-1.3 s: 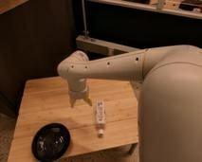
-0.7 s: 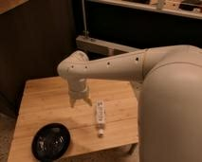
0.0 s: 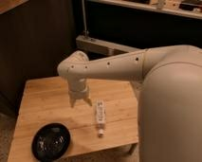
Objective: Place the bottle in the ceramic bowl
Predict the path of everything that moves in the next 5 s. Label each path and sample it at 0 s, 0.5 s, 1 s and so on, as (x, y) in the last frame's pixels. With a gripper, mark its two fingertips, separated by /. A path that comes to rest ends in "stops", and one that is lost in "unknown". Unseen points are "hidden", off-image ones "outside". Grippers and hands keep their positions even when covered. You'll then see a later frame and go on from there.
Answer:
robot's right gripper: (71, 105)/(91, 103) (71, 105)/(91, 103) (71, 105)/(91, 103) (71, 105)/(91, 103) (71, 105)/(91, 103) (71, 105)/(91, 103) (78, 102)/(98, 101) (91, 100)/(109, 99) (89, 104)/(107, 103) (91, 107)/(108, 107) (93, 109)/(109, 109)

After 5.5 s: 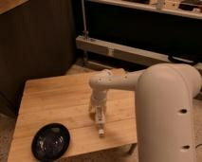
clear plastic bottle with white cap: (100, 117) (98, 118) (94, 113) (83, 109) (67, 109) (61, 113) (57, 117) (45, 128) (43, 136) stops
robot's right gripper: (88, 109)/(104, 109) (86, 110)/(99, 110) (90, 108)/(92, 108) (84, 99)/(85, 99) (62, 101)/(64, 100) (59, 103)/(60, 102) (56, 104)/(58, 103) (39, 115)/(41, 114) (36, 125)/(38, 124) (34, 129)/(43, 123) (29, 133)/(47, 121)

